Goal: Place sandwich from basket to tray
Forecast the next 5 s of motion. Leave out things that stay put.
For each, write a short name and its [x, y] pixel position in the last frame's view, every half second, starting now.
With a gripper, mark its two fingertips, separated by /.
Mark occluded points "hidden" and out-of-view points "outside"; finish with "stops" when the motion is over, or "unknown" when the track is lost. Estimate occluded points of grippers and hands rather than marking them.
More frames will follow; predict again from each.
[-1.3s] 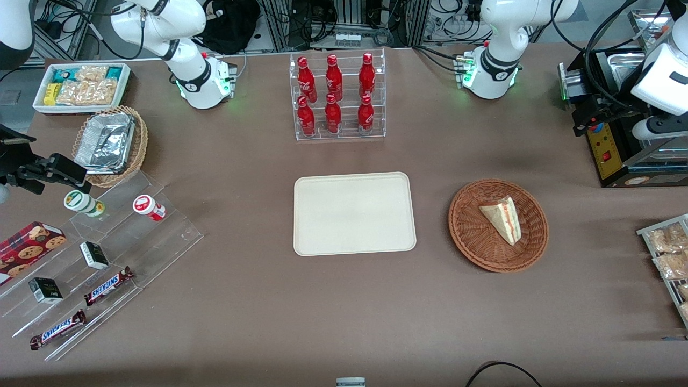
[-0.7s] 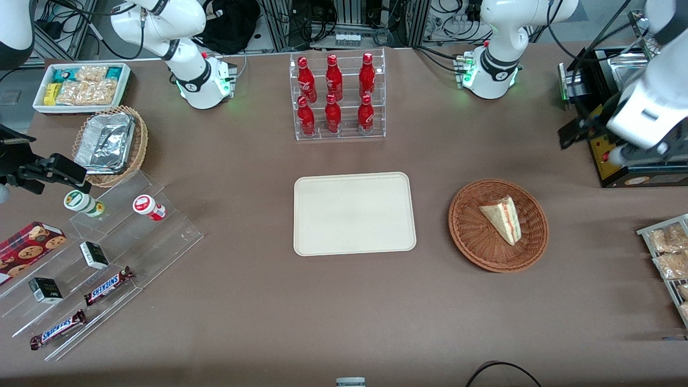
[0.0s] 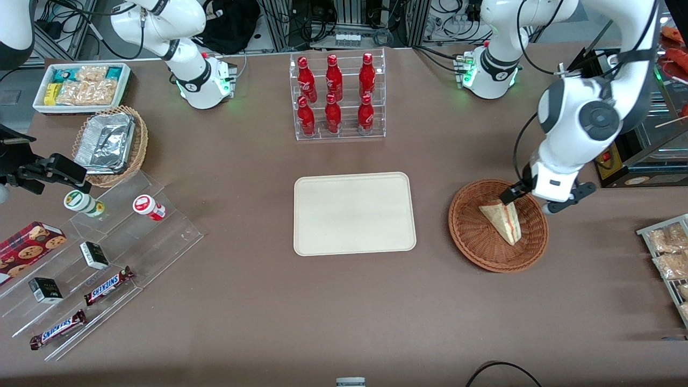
triangular sandwich: [502, 219] [502, 219] [502, 220] [505, 219] [486, 212] [422, 206] [374, 214] [359, 218] [353, 216] stops
gripper: [505, 202]/[532, 188] [496, 206]/[520, 191] [488, 215]/[509, 201] [504, 211]/[510, 207] [501, 198]/[507, 195] [418, 187]/[423, 185] [365, 201]/[369, 200] [357, 205]/[361, 204] [347, 202]/[353, 202] [337, 204]/[361, 203] [364, 196]/[398, 188]

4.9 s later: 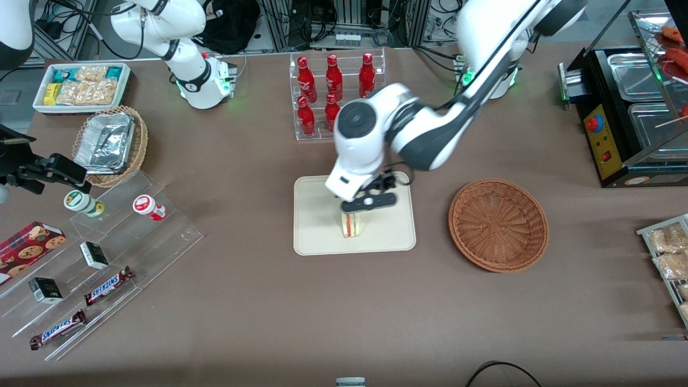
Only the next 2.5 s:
gripper: [350, 199]/[383, 193] [432, 179]/[469, 163] [501, 145]/[543, 132] [568, 140]/[612, 132] [580, 146]/[624, 139] [588, 154]/[634, 147]

